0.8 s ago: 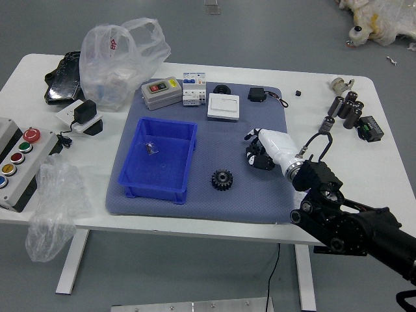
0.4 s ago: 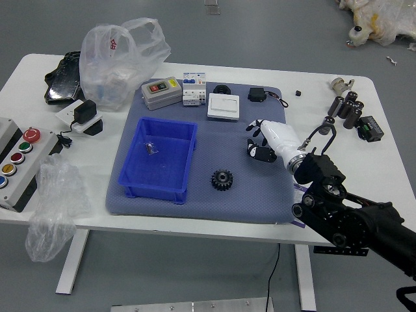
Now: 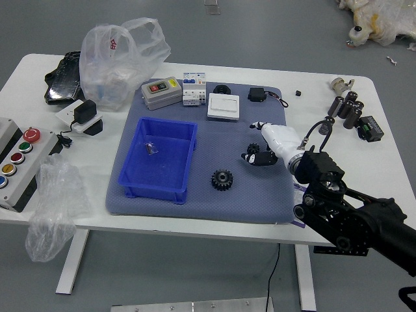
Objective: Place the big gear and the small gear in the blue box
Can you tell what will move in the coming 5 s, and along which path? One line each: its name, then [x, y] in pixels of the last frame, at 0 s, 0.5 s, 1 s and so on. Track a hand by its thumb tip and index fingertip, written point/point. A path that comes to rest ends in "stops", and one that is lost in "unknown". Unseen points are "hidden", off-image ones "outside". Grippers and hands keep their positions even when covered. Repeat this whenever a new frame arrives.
small black gear: [253, 150] [253, 150] [251, 147] [222, 136] [182, 145] [161, 167] [159, 185] stops
white five-fingered robot hand: [242, 155]/[250, 127] [249, 157]/[250, 139] [253, 153]/[247, 141] [227, 144]/[217, 129] [189, 153]/[176, 137] [169, 165]/[155, 144] [172, 157]/[162, 122] [214, 155]/[218, 115] [221, 177]/[230, 134] [218, 190]/[226, 149] [219, 195]/[222, 162]

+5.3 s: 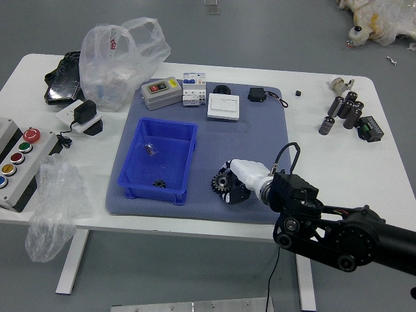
big black gear: [222, 183] [220, 174] [208, 141] [167, 139] [161, 159] [163, 166] [164, 177] stops
white five-fingered robot hand: [222, 192]/[220, 172] [221, 184]/[219, 163] [208, 152]/[206, 128] [169, 151]/[161, 127] [165, 170]/[155, 144] [168, 161]/[158, 131] [174, 135]/[170, 96] [220, 115]/[228, 79] [274, 112]/[292, 84] [303, 101]/[311, 86] [333, 92]/[315, 85]

